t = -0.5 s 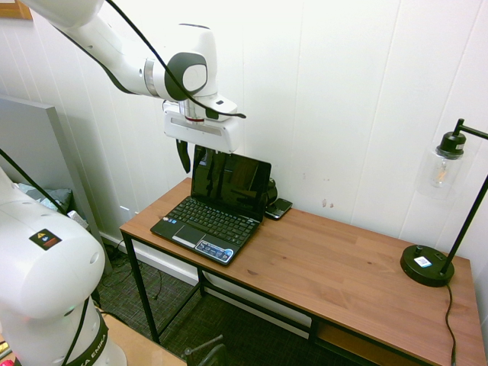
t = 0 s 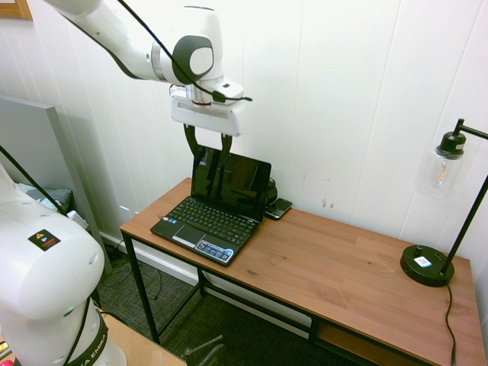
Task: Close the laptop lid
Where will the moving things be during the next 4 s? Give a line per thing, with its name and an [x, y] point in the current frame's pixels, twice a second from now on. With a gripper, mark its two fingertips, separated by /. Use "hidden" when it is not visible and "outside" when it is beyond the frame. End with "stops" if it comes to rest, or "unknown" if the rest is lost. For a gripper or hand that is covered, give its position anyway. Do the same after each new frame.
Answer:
black laptop: [215, 206] [215, 206] [215, 206] [215, 206] [214, 206] [214, 206] [213, 208] [210, 216] [206, 225]
gripper: [227, 159]/[202, 151] [244, 140]/[222, 133] [249, 151]/[229, 144] [246, 157]/[228, 150] [240, 159]/[230, 155] [234, 162]/[232, 161] [231, 166]/[231, 166] [219, 180]/[219, 180] [204, 205]/[204, 205]

